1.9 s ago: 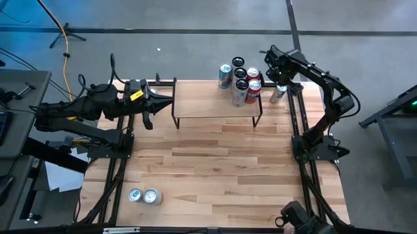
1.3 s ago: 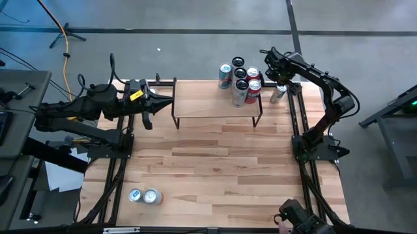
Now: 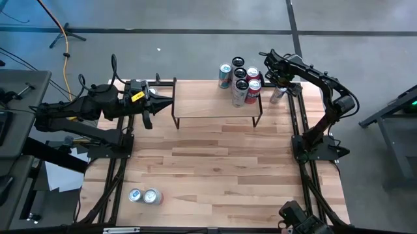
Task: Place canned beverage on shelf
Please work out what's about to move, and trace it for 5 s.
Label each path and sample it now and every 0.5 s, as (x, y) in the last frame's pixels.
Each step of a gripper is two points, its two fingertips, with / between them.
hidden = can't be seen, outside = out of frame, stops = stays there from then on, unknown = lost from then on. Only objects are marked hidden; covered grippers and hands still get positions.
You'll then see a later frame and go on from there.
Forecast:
slim silver and blue can: (278, 94) (278, 94) (279, 95) (279, 92) (280, 79) (275, 53) (259, 37) (240, 55) (224, 91) (210, 126) (199, 144)
robot's left gripper: (173, 100)/(173, 100) (172, 99)/(172, 99) (172, 100)/(172, 100) (172, 100)/(172, 100) (172, 99)/(172, 99) (172, 97)/(172, 98) (173, 89)/(173, 89) (176, 77)/(181, 88) (173, 82)/(173, 99) (175, 113)/(176, 129) (188, 137)/(186, 152)
robot's right gripper: (278, 86)/(286, 92) (279, 88)/(286, 92) (279, 88)/(287, 93) (279, 89)/(287, 93) (281, 76)/(289, 81) (283, 50)/(289, 56) (269, 31)/(273, 34) (251, 56)/(252, 53) (227, 91)/(230, 81) (212, 131)/(213, 120) (198, 144)/(201, 133)

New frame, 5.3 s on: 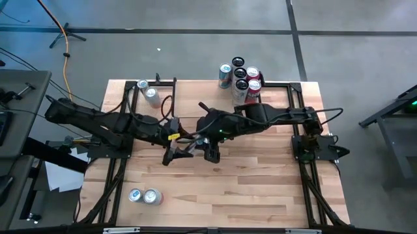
slim silver and blue can: (196, 144) (196, 144) (196, 144) (197, 143) (196, 140) (189, 127) (176, 113) (176, 109) (186, 105) (196, 112) (201, 113)
robot's left gripper: (194, 139)/(193, 154) (196, 135)/(196, 150) (197, 142)/(196, 149) (197, 140)/(196, 147) (196, 139)/(196, 146) (187, 125)/(188, 132) (178, 110)/(180, 116) (177, 104)/(180, 110) (186, 101)/(190, 106) (196, 108)/(200, 113) (204, 109)/(207, 115)
robot's right gripper: (197, 146)/(198, 134) (195, 146)/(195, 134) (194, 146)/(195, 134) (194, 145)/(195, 132) (195, 148)/(195, 128) (215, 131)/(218, 111) (232, 141)/(235, 122) (229, 159)/(235, 146) (208, 139)/(217, 128) (201, 117)/(213, 106) (196, 111)/(207, 100)

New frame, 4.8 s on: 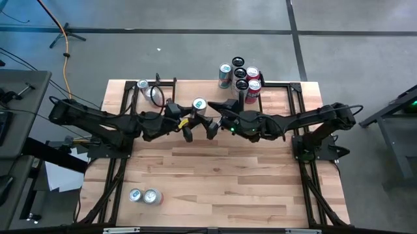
slim silver and blue can: (199, 112) (205, 113) (209, 109) (205, 110) (200, 111) (199, 108) (199, 103) stops
robot's left gripper: (199, 108)/(203, 114) (205, 109)/(209, 115) (201, 106)/(207, 116) (175, 97)/(181, 106) (172, 106)/(176, 115) (170, 109)/(173, 118) stops
robot's right gripper: (196, 114)/(207, 104) (196, 110)/(207, 100) (202, 105)/(208, 99) (207, 110)/(214, 104) (199, 111)/(204, 103) (193, 103)/(198, 96) (193, 100)/(198, 94) (193, 98)/(201, 91) stops

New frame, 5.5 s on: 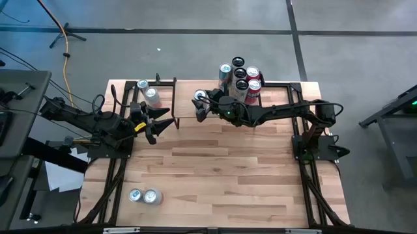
robot's left gripper: (170, 110)/(173, 119) (170, 110)/(173, 119) (170, 110)/(173, 119) (170, 110)/(173, 119) (170, 110)/(173, 119) (170, 110)/(173, 119) (170, 109)/(173, 118) (170, 109)/(173, 119) (174, 110)/(179, 120) (186, 101)/(190, 109) (192, 94)/(195, 102)
robot's right gripper: (192, 100)/(203, 91) (194, 100)/(207, 90) (194, 101)/(207, 89) (193, 105)/(206, 93) (195, 109)/(209, 96) (200, 116)/(213, 100) (223, 143)/(230, 124) (228, 157)/(229, 136) (244, 153)/(239, 135) (245, 147)/(242, 127) (246, 146)/(242, 127)

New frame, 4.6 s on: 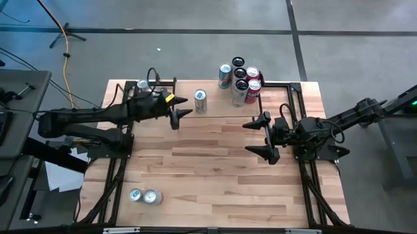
slim silver and blue can: (201, 101) (201, 101) (201, 101) (201, 101) (202, 101) (202, 101) (202, 101) (203, 102) (190, 85) (189, 86) (192, 90)
robot's left gripper: (188, 101)/(191, 109) (191, 93)/(195, 101) (192, 93)/(195, 101) (190, 91)/(196, 103) (196, 96)/(200, 108) (201, 94)/(206, 107) (204, 94)/(207, 106) (205, 97)/(206, 103) (190, 79)/(194, 84) (186, 81)/(193, 84) (191, 87)/(198, 89)
robot's right gripper: (246, 147)/(242, 127) (246, 146)/(242, 127) (245, 143)/(243, 124) (245, 143)/(243, 124) (245, 143)/(242, 124) (244, 142)/(243, 124) (244, 142)/(242, 124) (238, 146)/(237, 128) (237, 146)/(237, 127) (236, 140)/(236, 122) (236, 140)/(236, 122)

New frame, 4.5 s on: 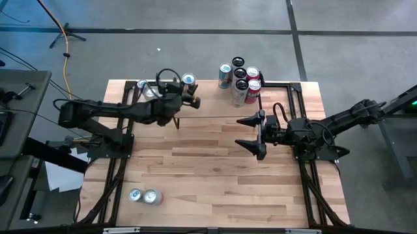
slim silver and blue can: (189, 86) (192, 90) (195, 94) (196, 94) (196, 95) (196, 95) (198, 96) (199, 97) (199, 97) (199, 95) (198, 93)
robot's left gripper: (186, 81)/(193, 84) (191, 87)/(198, 89) (192, 89)/(201, 92) (192, 89)/(203, 94) (188, 86)/(204, 93) (194, 87)/(207, 98) (185, 81)/(196, 96) (187, 84)/(190, 99) (194, 85)/(196, 99) (202, 92)/(202, 104) (202, 92)/(203, 97)

